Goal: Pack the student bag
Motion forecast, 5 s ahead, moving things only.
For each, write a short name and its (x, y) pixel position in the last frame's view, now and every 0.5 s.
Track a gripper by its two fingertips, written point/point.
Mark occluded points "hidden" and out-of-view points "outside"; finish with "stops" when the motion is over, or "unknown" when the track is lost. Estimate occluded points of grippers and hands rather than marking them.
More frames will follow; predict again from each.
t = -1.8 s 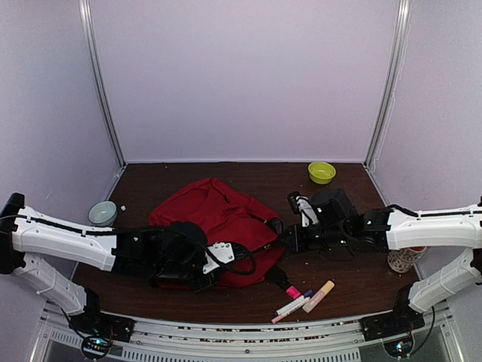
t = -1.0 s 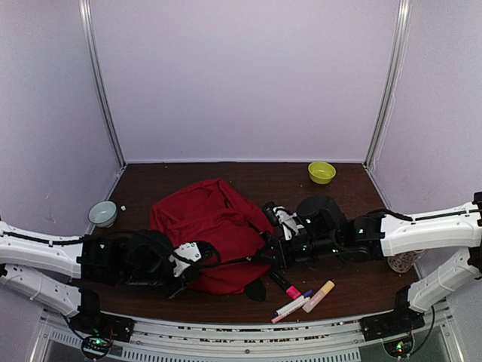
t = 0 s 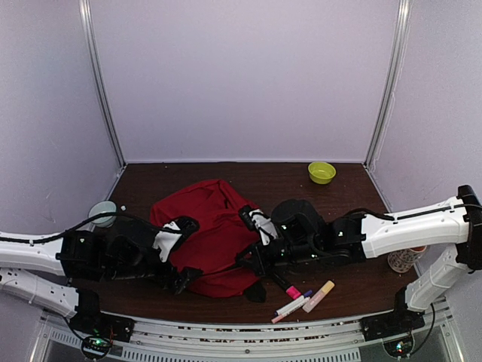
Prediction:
left gripper: (203, 271)/(189, 281) (218, 272)/(206, 281) (234, 273)/(223, 280) (222, 271)/(216, 276) (212, 269)/(209, 273) (219, 269)/(216, 273) (227, 270)/(224, 273) (220, 270)/(217, 274) (221, 272)/(213, 278) (237, 276)/(221, 284) (247, 274)/(237, 280)
right gripper: (236, 259)/(237, 263) (245, 255)/(246, 258) (254, 250)/(254, 253) (264, 241)/(265, 244) (272, 234)/(273, 237) (281, 237)/(282, 240) (288, 242)/(289, 245) (278, 243)/(279, 246) (271, 244)/(271, 247) stops

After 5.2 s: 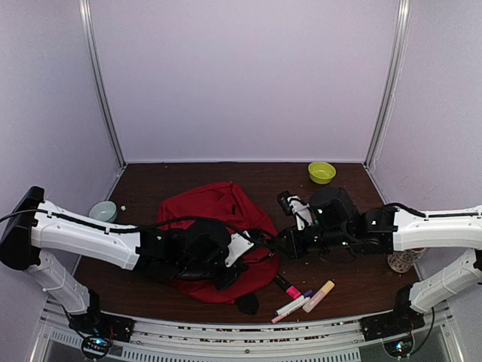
red backpack: (217, 243) (214, 244) (213, 244) (216, 244) (223, 247) (224, 248) (224, 248) (223, 249) (223, 250) stops
left gripper: (248, 267)/(242, 272) (234, 268)/(231, 272) (226, 269)/(223, 272) (230, 268)/(227, 271) (233, 268)/(230, 271) (229, 269)/(226, 272) (230, 273)/(225, 277) (235, 279)/(225, 285) (242, 285)/(227, 292) (255, 283)/(242, 289) (251, 277)/(245, 284)
right gripper: (272, 241)/(273, 244) (265, 239)/(267, 242) (259, 229)/(261, 232) (284, 242)/(284, 245) (292, 248)/(293, 251) (285, 244)/(285, 247) (276, 241)/(277, 244) (272, 246)/(273, 250) (268, 251)/(269, 255) (263, 255)/(264, 258) (261, 249)/(262, 252)

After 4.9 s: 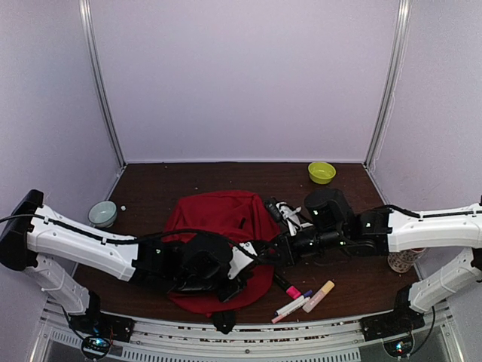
red backpack: (220, 252) (218, 255) (218, 257) (216, 257) (206, 250) (205, 250) (206, 250) stops
left gripper: (251, 276)/(245, 283) (250, 285)/(246, 290) (244, 290)/(240, 295) (233, 287)/(229, 291) (219, 276)/(215, 280) (217, 275)/(213, 279) (218, 275)/(215, 279) (222, 274)/(216, 280) (229, 272)/(217, 281) (222, 275)/(210, 286) (212, 285)/(200, 294)
right gripper: (261, 250)/(262, 253) (261, 241)/(263, 244) (268, 241)/(270, 244) (253, 225)/(254, 228) (224, 216)/(225, 219) (223, 218)/(225, 222) (229, 219)/(235, 227) (237, 214)/(244, 223) (246, 205)/(254, 215) (250, 194)/(257, 204) (247, 208)/(251, 216)

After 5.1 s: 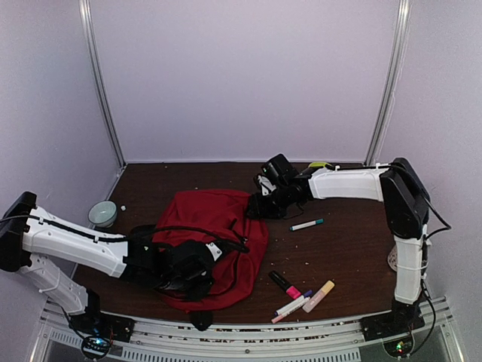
left gripper: (210, 287)/(199, 295) (207, 289)/(203, 292) (195, 288)/(191, 291) (176, 277)/(172, 279) (172, 271)/(163, 269) (169, 266)/(156, 262) (172, 261)/(159, 258) (206, 243)/(188, 255) (236, 254)/(216, 262) (235, 247)/(215, 256) (234, 242)/(215, 251)
right gripper: (246, 210)/(250, 219) (250, 216)/(252, 219) (261, 226)/(263, 229) (261, 249)/(263, 252) (255, 262)/(257, 265) (252, 264)/(255, 267) (249, 257)/(259, 264) (257, 243)/(271, 253) (275, 248)/(286, 257) (276, 248)/(288, 258) (268, 250)/(279, 259)

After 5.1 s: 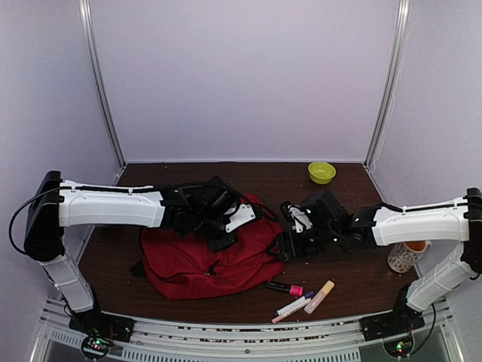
left gripper: (234, 241)/(215, 250) (230, 234)/(211, 246) (216, 224)/(198, 237) (207, 208)/(191, 221) (205, 202)/(191, 214) (211, 201)/(198, 214) (216, 207)/(203, 222) (208, 222)/(196, 236) (200, 232)/(189, 245) (212, 230)/(201, 243) (224, 227)/(214, 240)
right gripper: (267, 250)/(278, 259) (269, 250)/(276, 256) (276, 251)/(280, 256) (276, 251)/(280, 256) (277, 251)/(282, 256) (273, 243)/(282, 251) (270, 235)/(282, 246) (273, 236)/(286, 247) (268, 232)/(281, 243) stops

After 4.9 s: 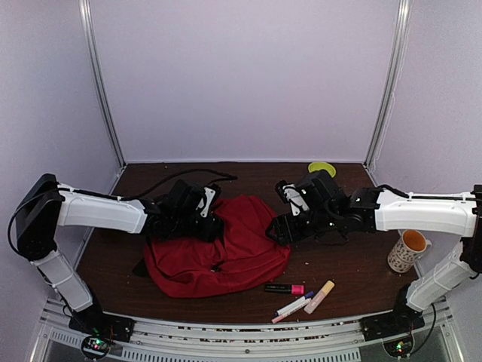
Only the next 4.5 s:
red backpack: (216, 247) (221, 247) (225, 247) stops
white marker with teal cap: hidden hidden hidden (307, 225) (307, 225) (307, 225) (310, 226) (319, 227) (321, 223) (307, 214)
left gripper: (223, 227)/(213, 241) (229, 224)/(218, 239) (233, 222)/(221, 237) (226, 227)/(214, 241) (220, 231)/(207, 245) (215, 238)/(203, 252) (215, 238)/(203, 252) (217, 239)/(204, 252) (223, 235)/(209, 248) (243, 231)/(226, 245)
right gripper: (266, 233)/(278, 244) (266, 233)/(278, 244) (267, 233)/(279, 243) (292, 215)/(299, 226) (302, 207)/(324, 215) (297, 220)/(320, 228) (304, 224)/(314, 228) (315, 227)/(322, 229) (318, 222)/(324, 224) (305, 211)/(308, 215)

